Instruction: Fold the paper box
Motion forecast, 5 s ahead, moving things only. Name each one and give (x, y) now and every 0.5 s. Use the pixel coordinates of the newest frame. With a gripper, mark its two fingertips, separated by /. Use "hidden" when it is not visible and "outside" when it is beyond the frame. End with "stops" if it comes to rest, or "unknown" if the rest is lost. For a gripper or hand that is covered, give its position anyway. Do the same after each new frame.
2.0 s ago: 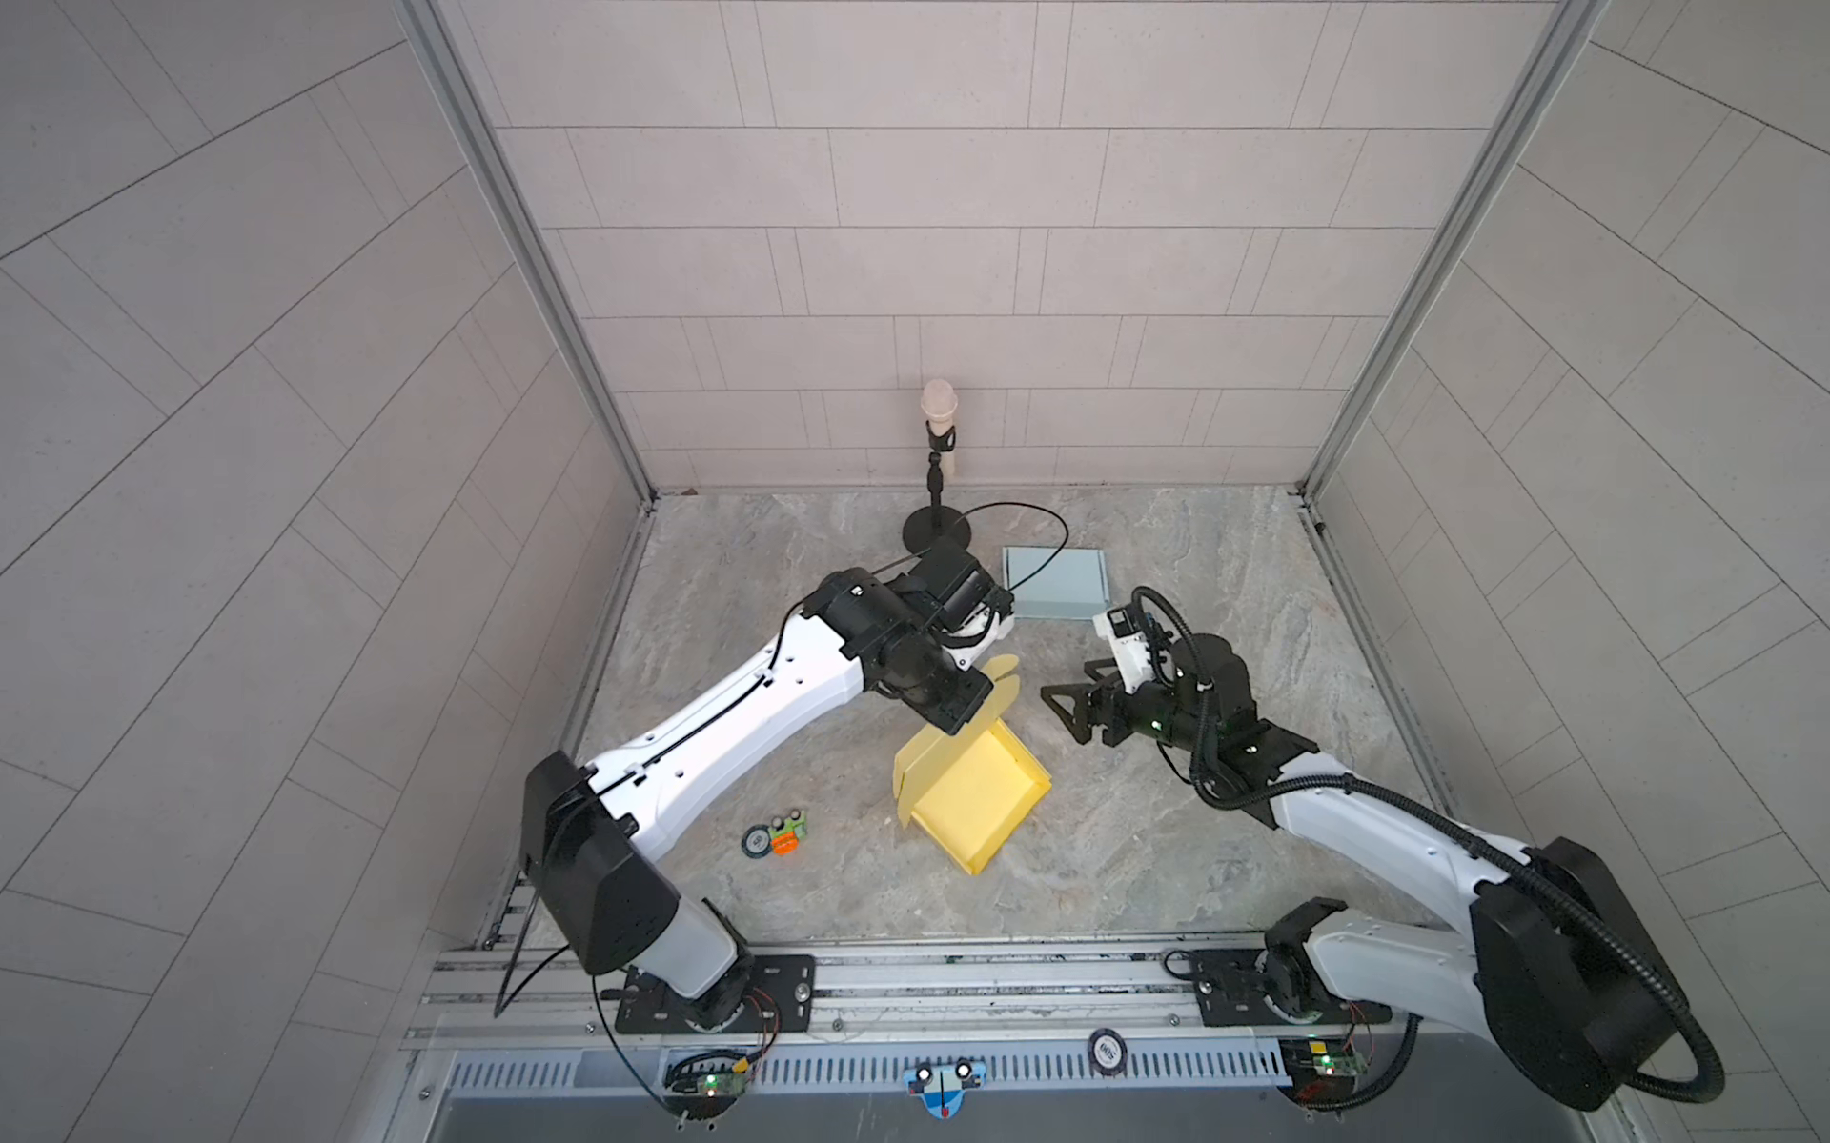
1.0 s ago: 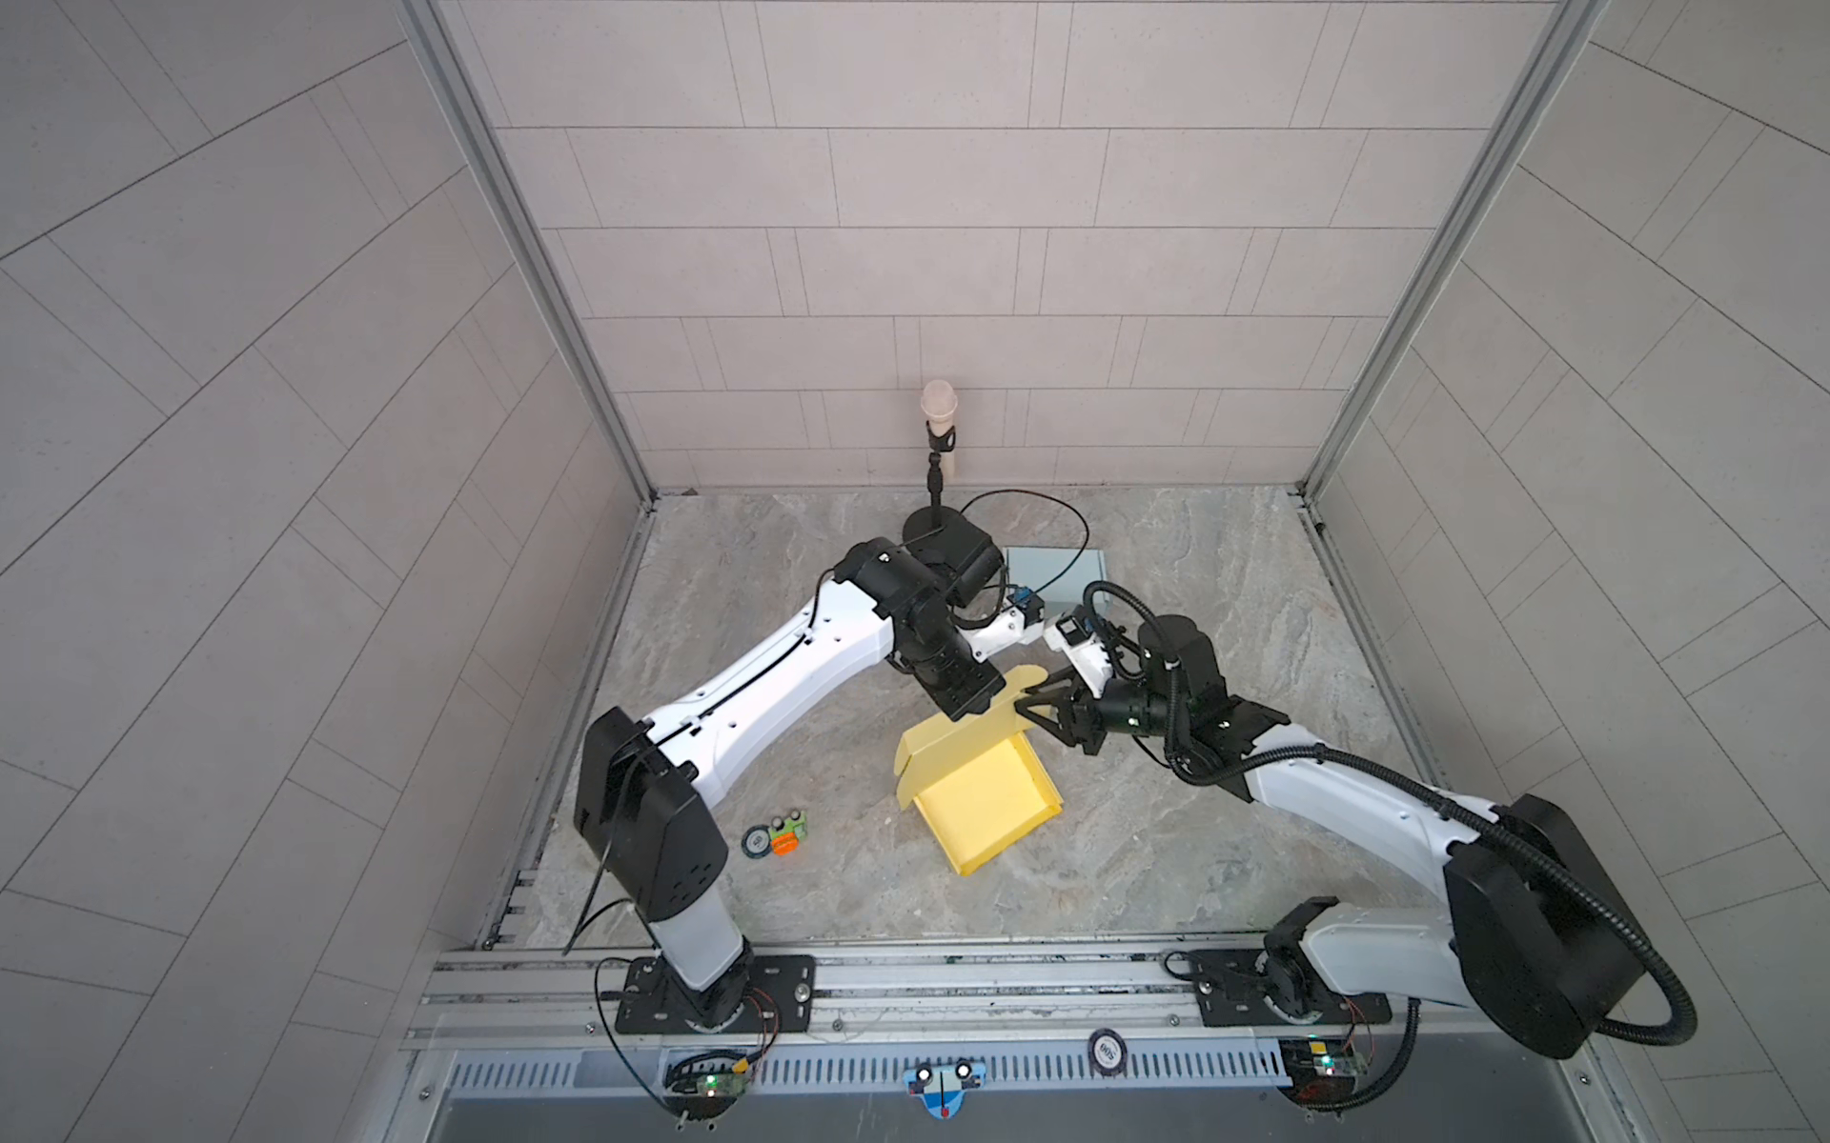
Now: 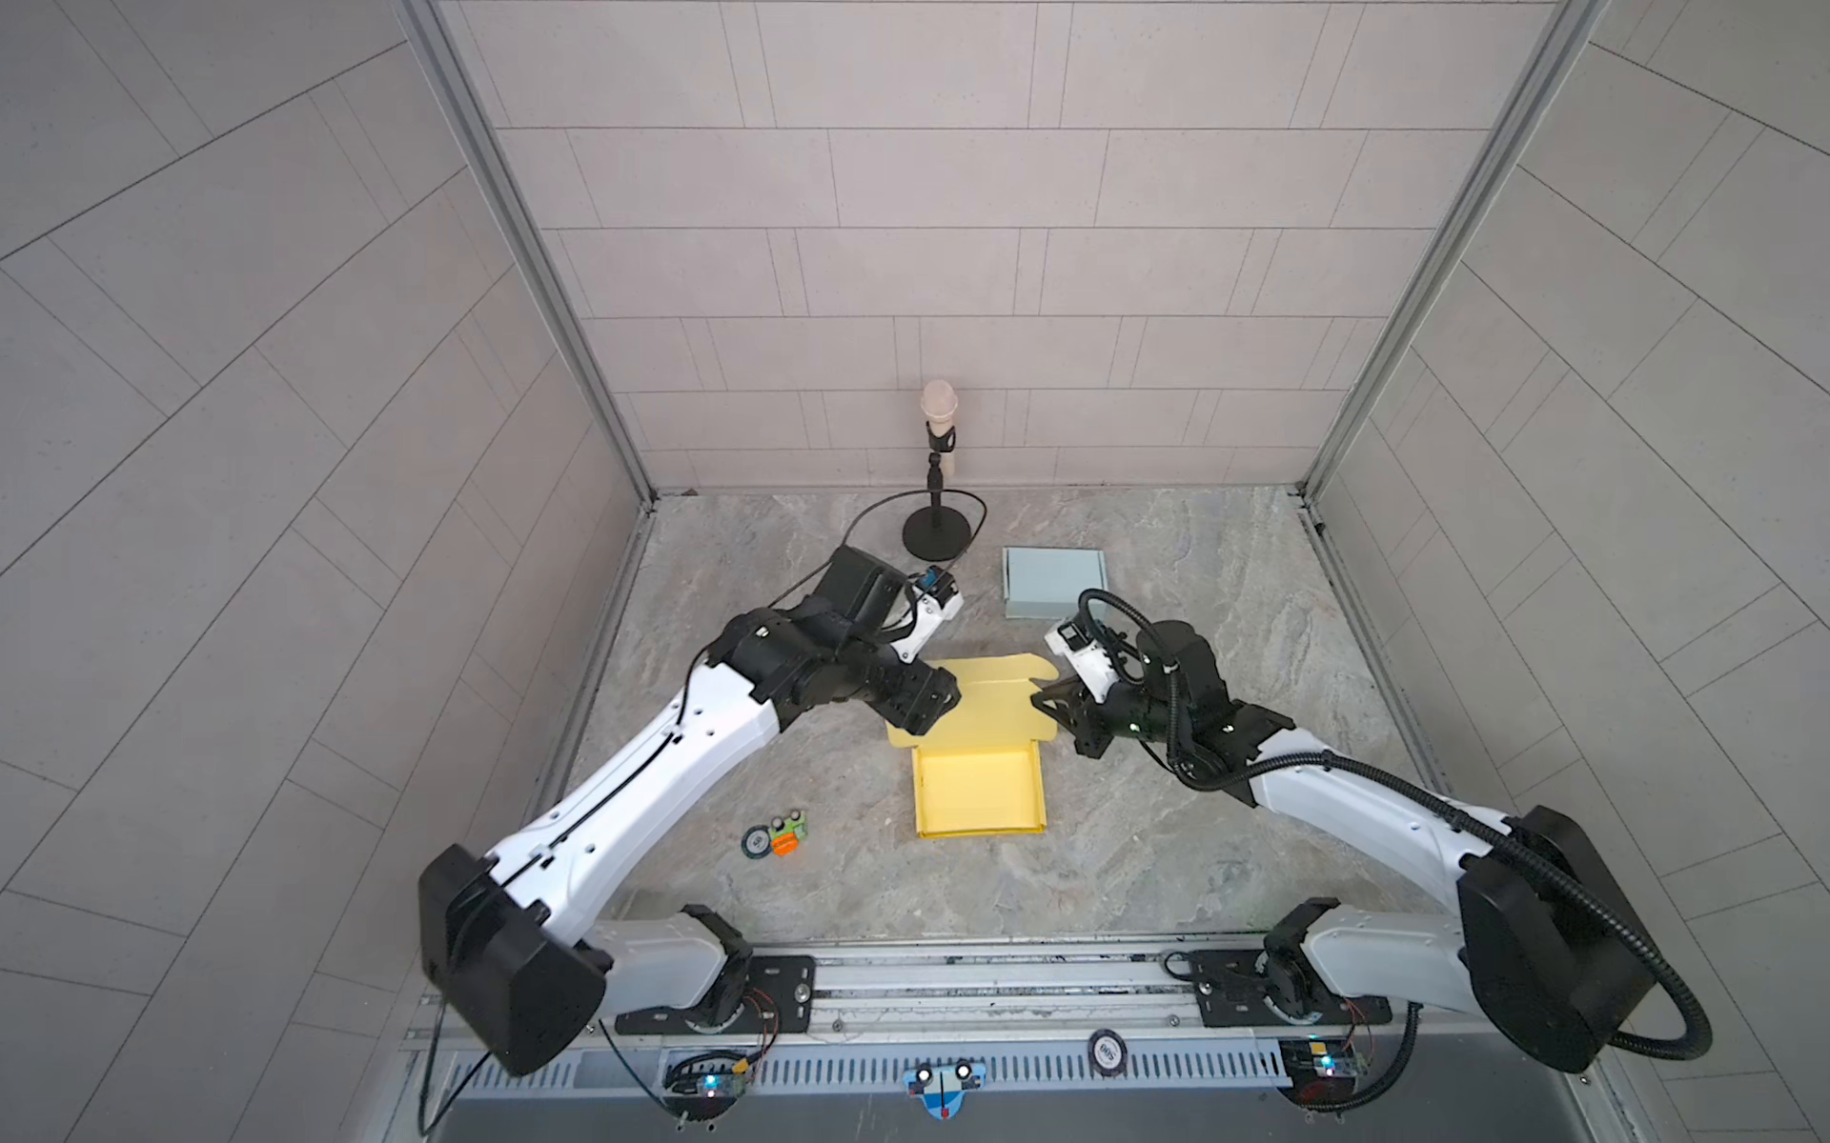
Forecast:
yellow paper box: (975, 749) (981, 734) (984, 734) (987, 735) (989, 737) (991, 737) (994, 737) (984, 718) (983, 704) (987, 711) (986, 728)

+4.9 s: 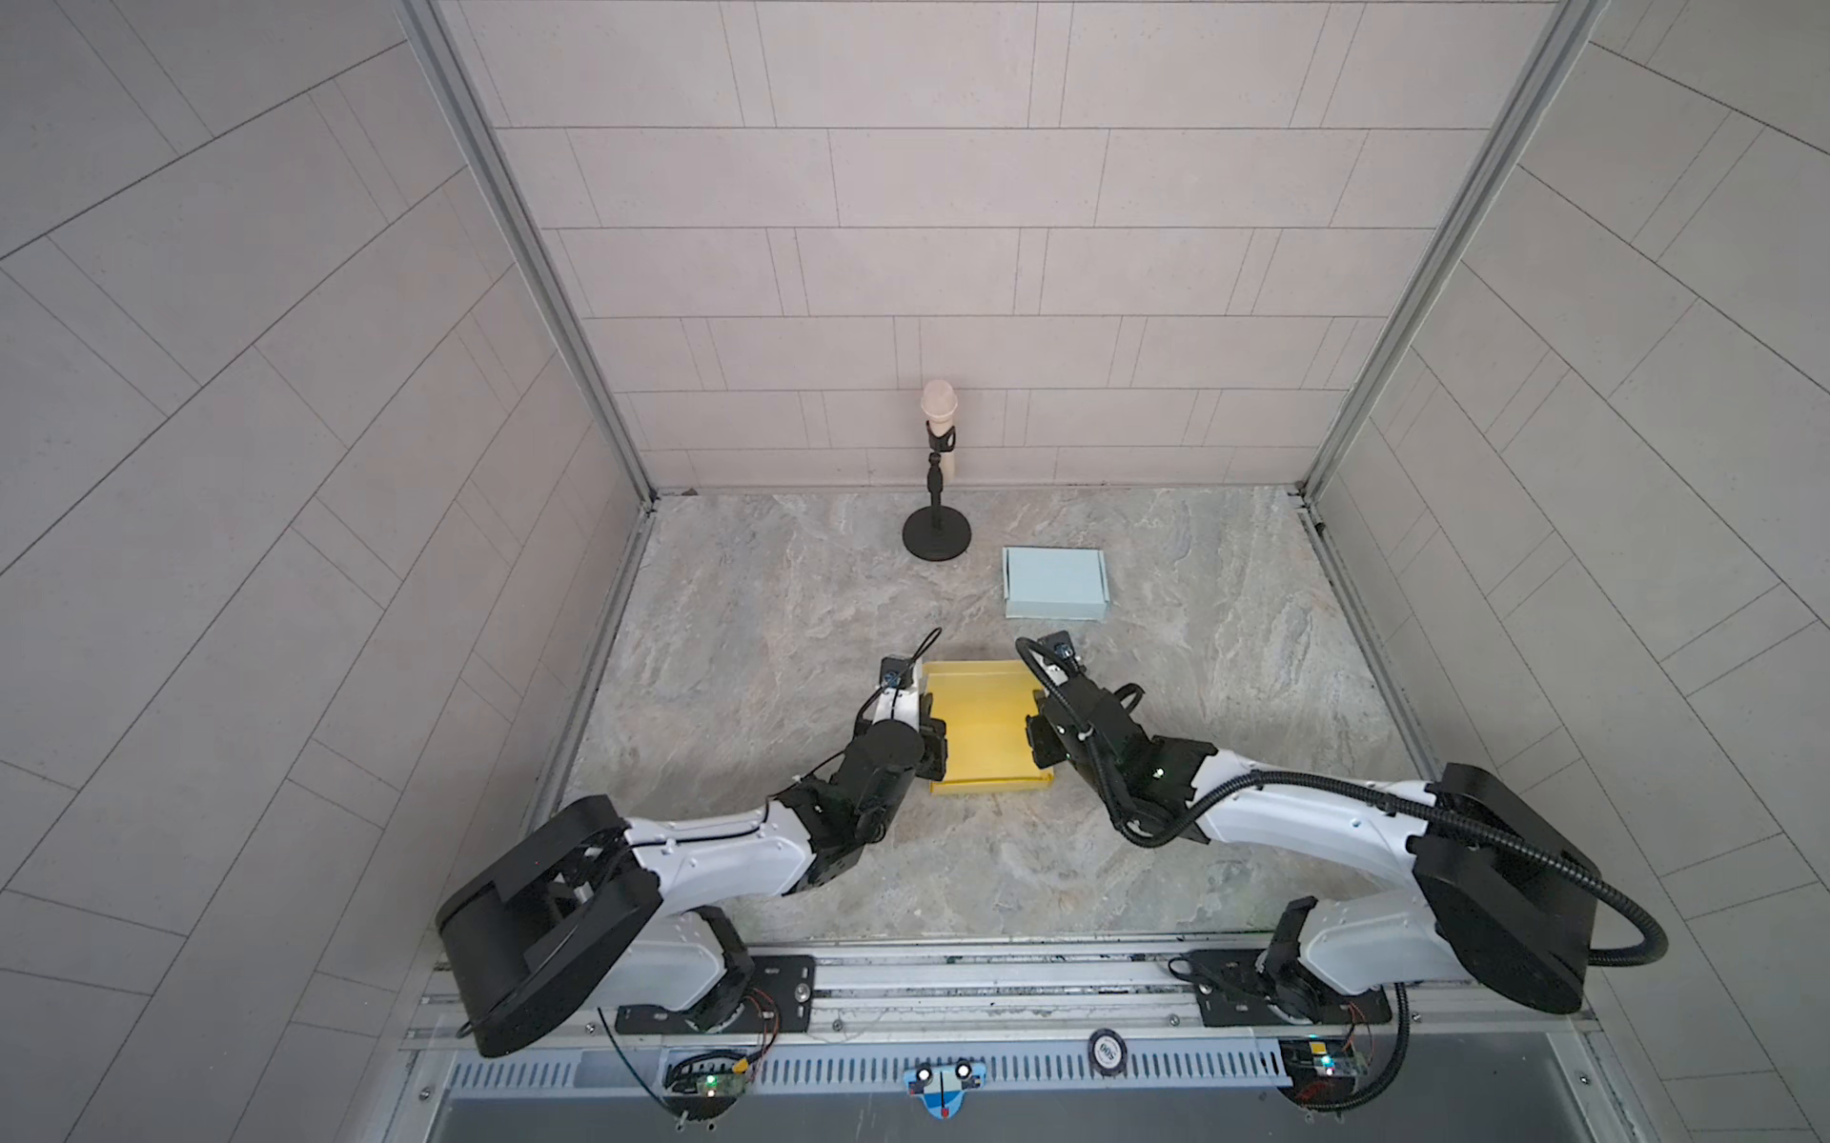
yellow paper box: (987, 726) (984, 734) (986, 747) (998, 763) (1009, 768) (1018, 772) (1019, 776) (1023, 785) stops
left gripper: (941, 740)/(944, 723) (938, 749)/(941, 734) (944, 766)/(945, 754) (958, 789)/(961, 780) (966, 798)/(969, 790) (973, 807)/(976, 798) (974, 810)/(964, 797) (973, 816)/(924, 793) (969, 813)/(894, 797) (964, 789)/(905, 795) (987, 772)/(960, 765)
right gripper: (1026, 726)/(1035, 709) (1021, 740)/(1032, 726) (1025, 762)/(1034, 747) (1035, 780)/(1044, 769) (1062, 764)/(1094, 746) (1075, 747)/(1124, 731) (1041, 744)/(1076, 744) (1029, 768)/(1051, 758) stops

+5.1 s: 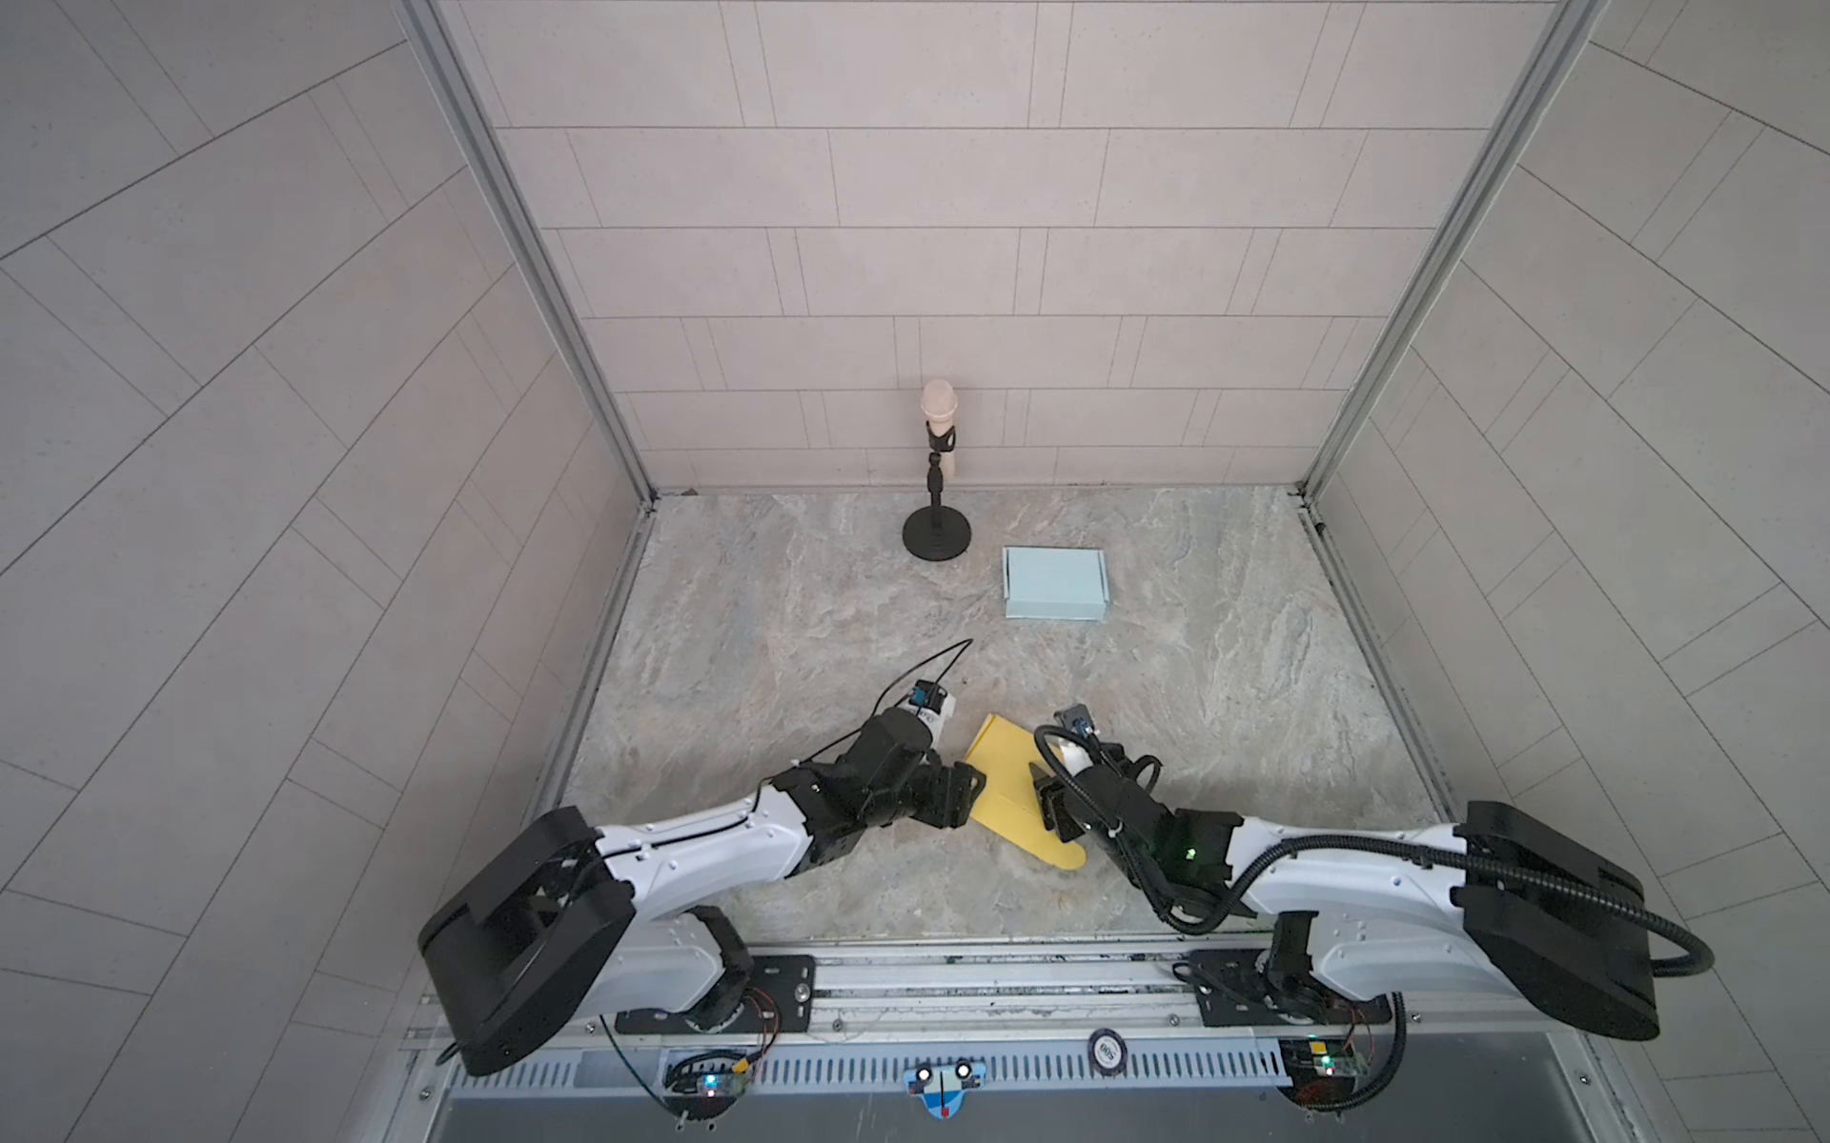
yellow paper box: (1026, 789) (1029, 791) (1033, 793) (1033, 790) (1011, 774) (1001, 763) stops
left gripper: (987, 777)/(964, 769) (982, 779)/(964, 769) (981, 783)/(964, 772) (983, 789)/(966, 777) (971, 788)/(954, 776) (960, 774)/(943, 765) (955, 769)/(935, 760) (958, 794)/(938, 785) (965, 810)/(945, 796) stops
right gripper: (1032, 777)/(1052, 766) (1055, 764)/(1073, 761) (1066, 778)/(1083, 772) (1064, 781)/(1082, 766) (1034, 748)/(1051, 734) (1024, 737)/(1041, 723) (1029, 740)/(1044, 726) (1032, 778)/(1049, 764) (1030, 785)/(1047, 771) (1022, 791)/(1039, 776) (1013, 794)/(1031, 780)

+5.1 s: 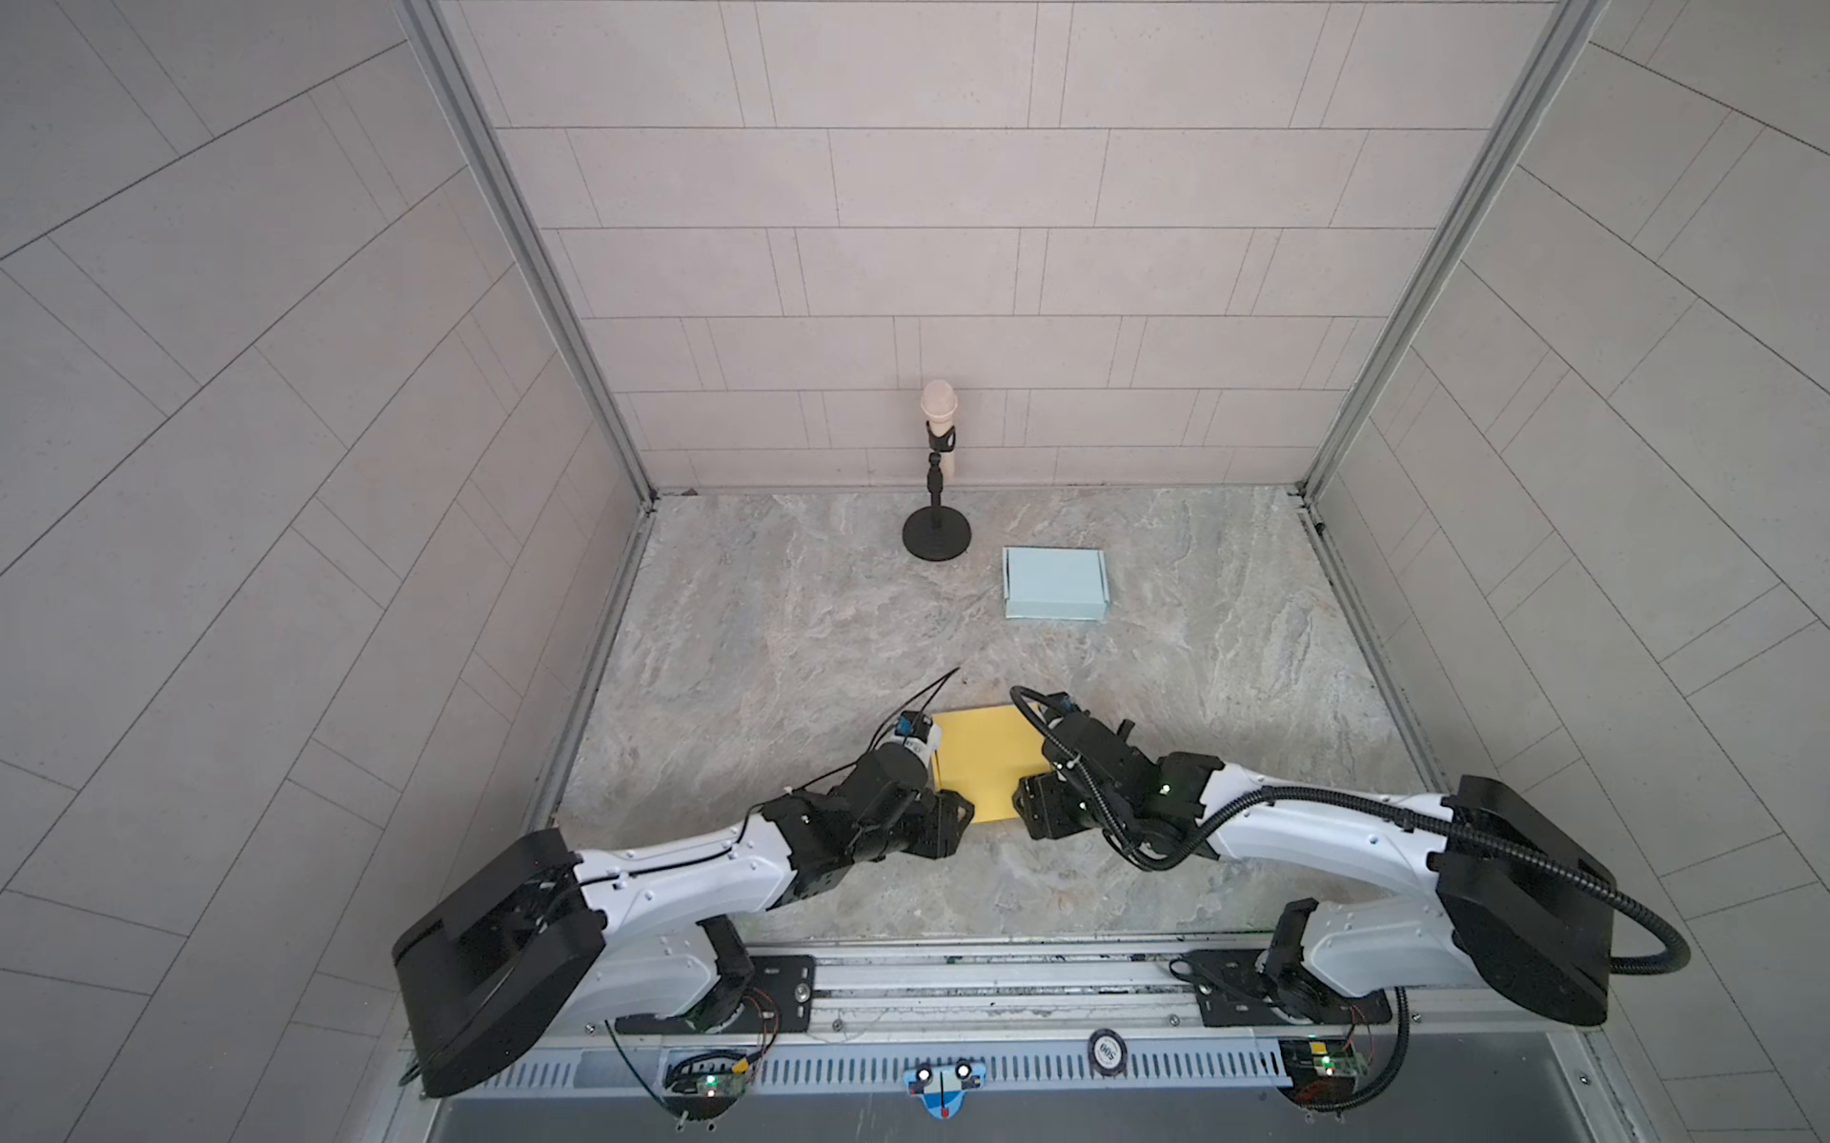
yellow paper box: (992, 763) (991, 763) (989, 763) (989, 763) (989, 760) (982, 751) (975, 742) stops
left gripper: (975, 806)/(955, 794) (974, 807)/(954, 794) (972, 809)/(952, 794) (966, 809)/(946, 794) (966, 806)/(946, 794) (959, 795)/(939, 783) (952, 783)/(932, 772) stops

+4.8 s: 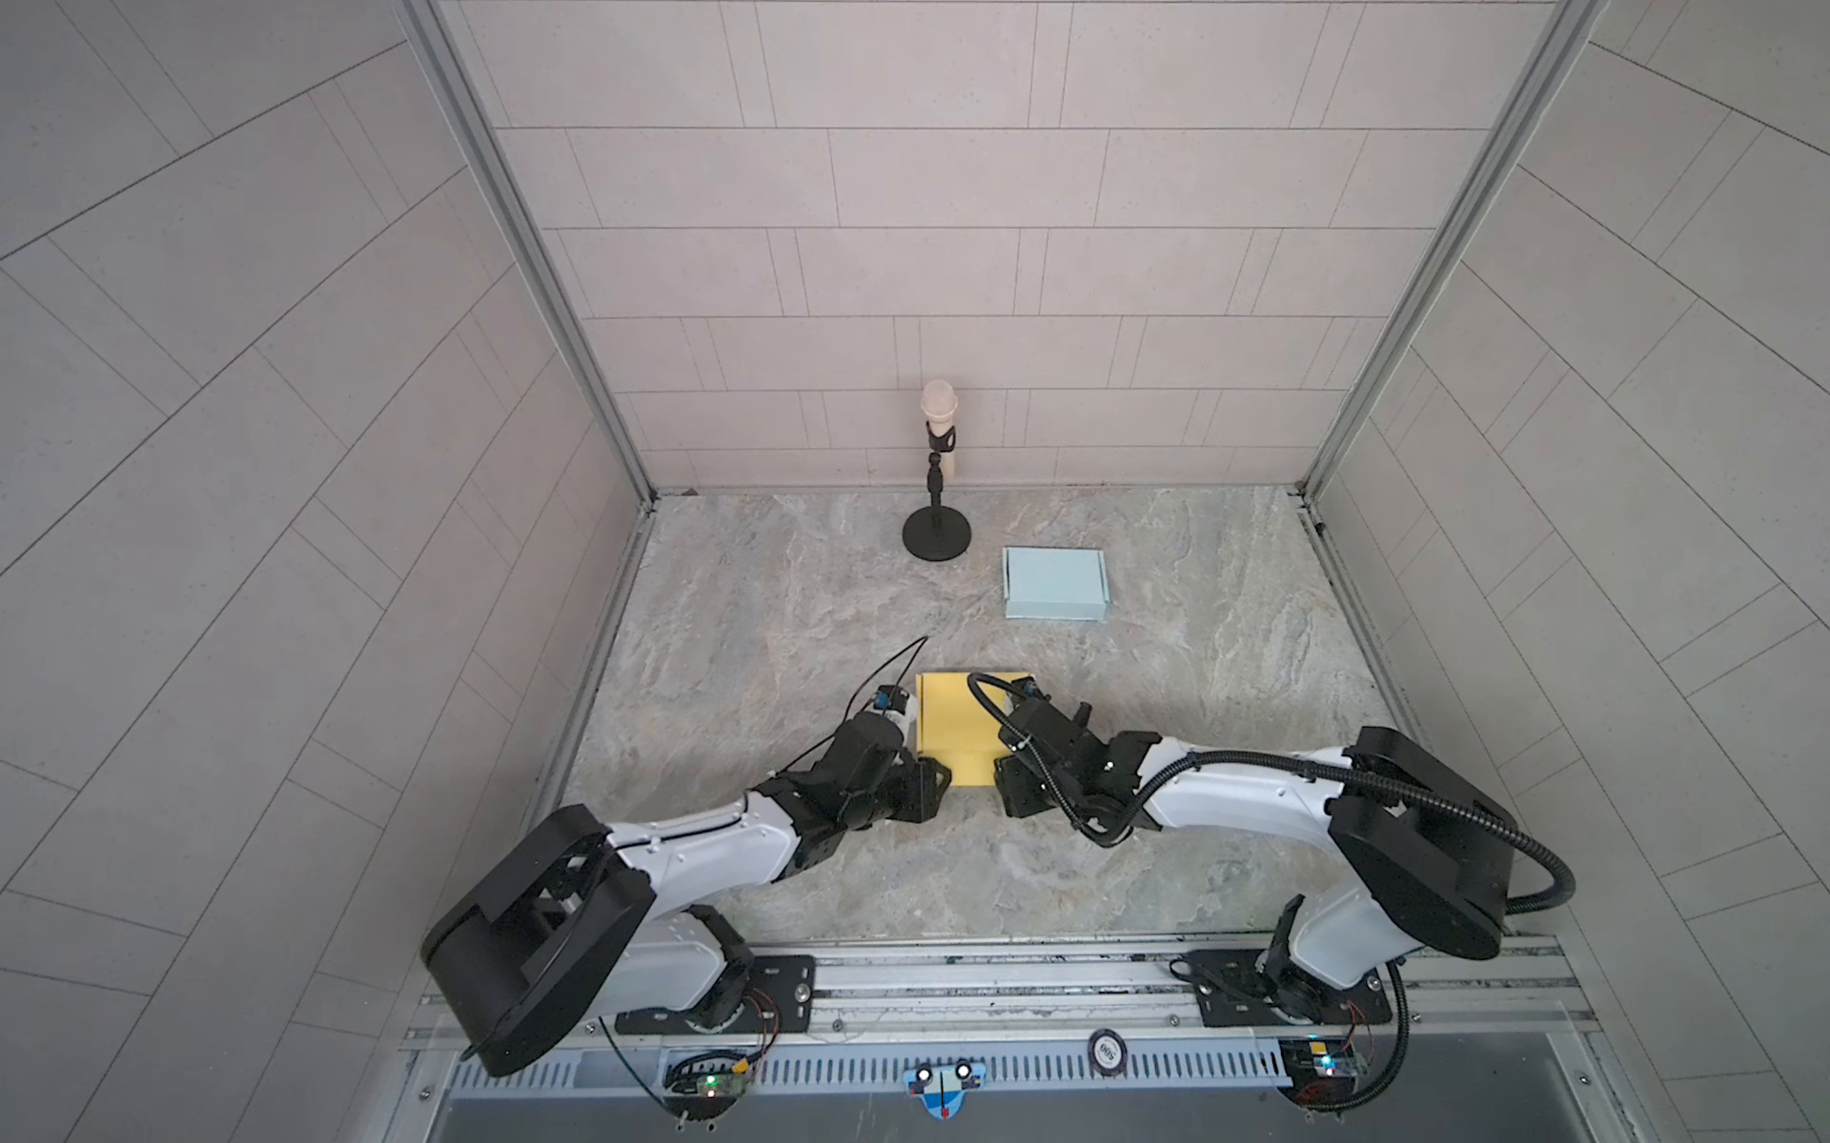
right gripper: (992, 772)/(1006, 757) (992, 772)/(1006, 757) (992, 766)/(1006, 752) (994, 766)/(1010, 752) (994, 767)/(1011, 752) (990, 769)/(1008, 754) (993, 769)/(1010, 754) (1007, 746)/(1024, 734) (991, 689)/(1008, 679) (961, 658)/(979, 646) (950, 659)/(967, 645)

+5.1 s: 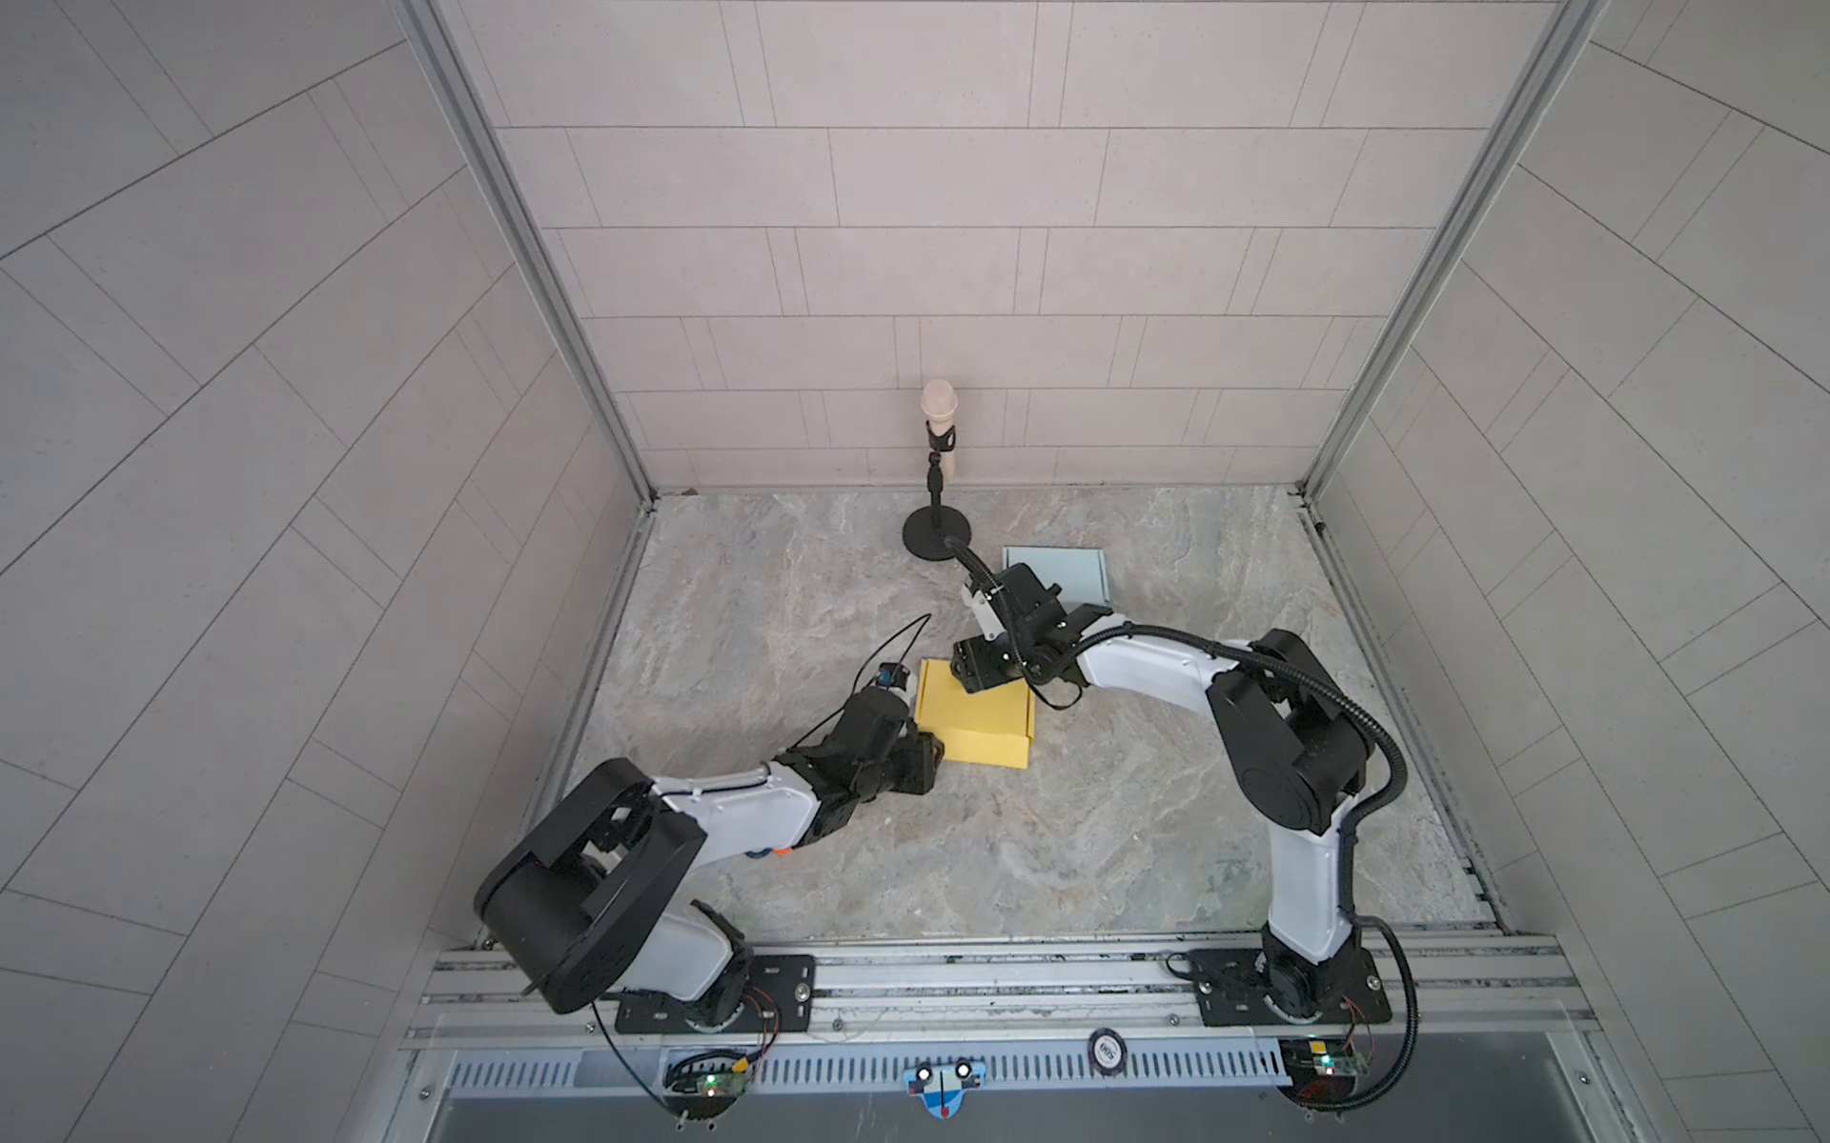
left gripper: (941, 746)/(924, 734) (952, 740)/(935, 729) (955, 734)/(938, 723) (941, 752)/(921, 743) (960, 777)/(939, 766) (979, 788)/(956, 776) (982, 783)/(961, 772) (984, 779)/(964, 767) (980, 780)/(961, 768) (962, 775)/(944, 764) (925, 730)/(910, 713)
right gripper: (949, 660)/(966, 646) (952, 663)/(969, 649) (952, 663)/(969, 649) (949, 677)/(966, 663) (957, 677)/(973, 662) (965, 667)/(979, 649) (969, 686)/(986, 665) (972, 699)/(989, 676) (972, 701)/(989, 679) (978, 698)/(994, 677) (1011, 713)/(1025, 694)

